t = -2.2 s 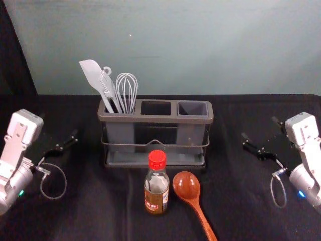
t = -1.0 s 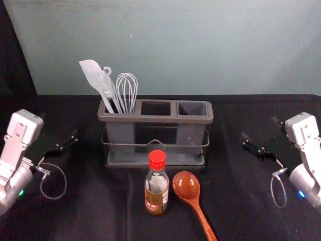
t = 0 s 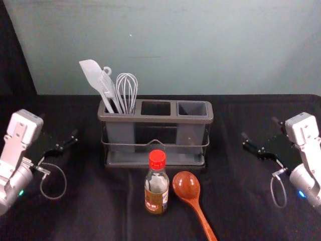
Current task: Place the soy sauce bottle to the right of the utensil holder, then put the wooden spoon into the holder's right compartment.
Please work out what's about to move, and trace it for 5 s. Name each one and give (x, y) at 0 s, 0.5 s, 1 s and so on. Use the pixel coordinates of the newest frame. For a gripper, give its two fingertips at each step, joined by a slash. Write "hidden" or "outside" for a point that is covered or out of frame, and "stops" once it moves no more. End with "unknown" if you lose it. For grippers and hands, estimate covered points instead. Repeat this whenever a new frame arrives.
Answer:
soy sauce bottle with red cap: (156, 185) (156, 185) (156, 185) (156, 185) (156, 185) (156, 185) (155, 185) (155, 185) (157, 184) (160, 184) (172, 183)
robot's right gripper: (244, 135)/(272, 119) (249, 127)/(280, 109) (257, 143)/(288, 123) (198, 180)/(218, 151) (164, 195)/(179, 162) (150, 188)/(165, 156) (141, 179)/(157, 148) (140, 177)/(156, 146) (142, 171)/(153, 150) (145, 167)/(151, 154) (160, 163)/(168, 150)

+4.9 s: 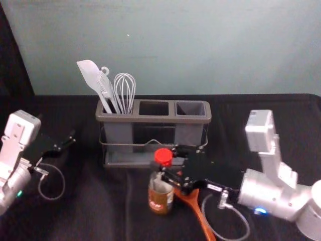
soy sauce bottle with red cap: (161, 184) (214, 182) (249, 168) (251, 151) (237, 136) (230, 129) (229, 127) (224, 127) (221, 130) stops
robot's right gripper: (153, 163)/(160, 150) (207, 158)/(216, 147) (244, 143)/(255, 133) (250, 126)/(260, 119) (232, 111)/(242, 103) (226, 104)/(235, 98) (226, 103)/(235, 98) (220, 104)/(229, 97) (217, 106)/(226, 100) (215, 108)/(228, 98) (210, 111)/(233, 95)

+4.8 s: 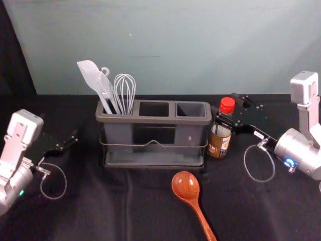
robot's right gripper: (212, 110)/(231, 96) (210, 111)/(233, 95) (215, 109)/(238, 93) (218, 103)/(243, 84) (202, 118)/(224, 89) (170, 165)/(189, 136) (163, 191)/(185, 168) (176, 199)/(198, 177) (180, 203)/(202, 182) (175, 201)/(197, 180) (171, 198)/(191, 177)

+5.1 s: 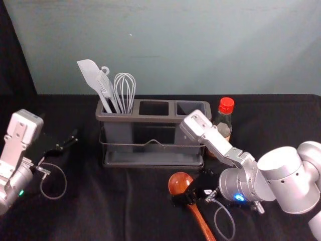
wooden spoon: (190, 201) (190, 201) (190, 201) (189, 202) (194, 189) (196, 160) (188, 115) (191, 72) (188, 45) (182, 46) (176, 53)
robot's right gripper: (170, 199)/(190, 177) (170, 201)/(190, 179) (170, 201)/(190, 179) (171, 199)/(188, 181) (173, 185)/(191, 165) (180, 148)/(201, 126) (172, 106)/(198, 80) (174, 62)/(202, 35) (170, 33)/(197, 8) (161, 36)/(185, 12) (156, 44)/(179, 21)

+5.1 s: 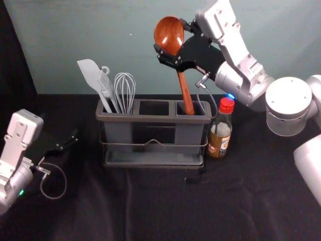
wooden spoon: (175, 54) (179, 62) (184, 69) (190, 81) (191, 93) (189, 100) (189, 106) (188, 108) (183, 107) stops
robot's right gripper: (156, 47)/(179, 24) (161, 53)/(183, 30) (168, 61)/(191, 37) (175, 72)/(198, 49) (177, 84)/(200, 62) (176, 91)/(198, 69) (176, 97)/(198, 76) (177, 99)/(199, 78) (175, 100)/(202, 76) (177, 100)/(204, 75) (196, 107)/(229, 84)

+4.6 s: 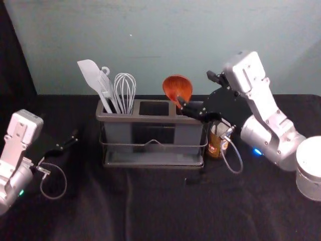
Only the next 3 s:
robot's right gripper: (179, 99)/(207, 74) (200, 112)/(234, 89) (210, 140)/(245, 123) (221, 156)/(254, 146) stops

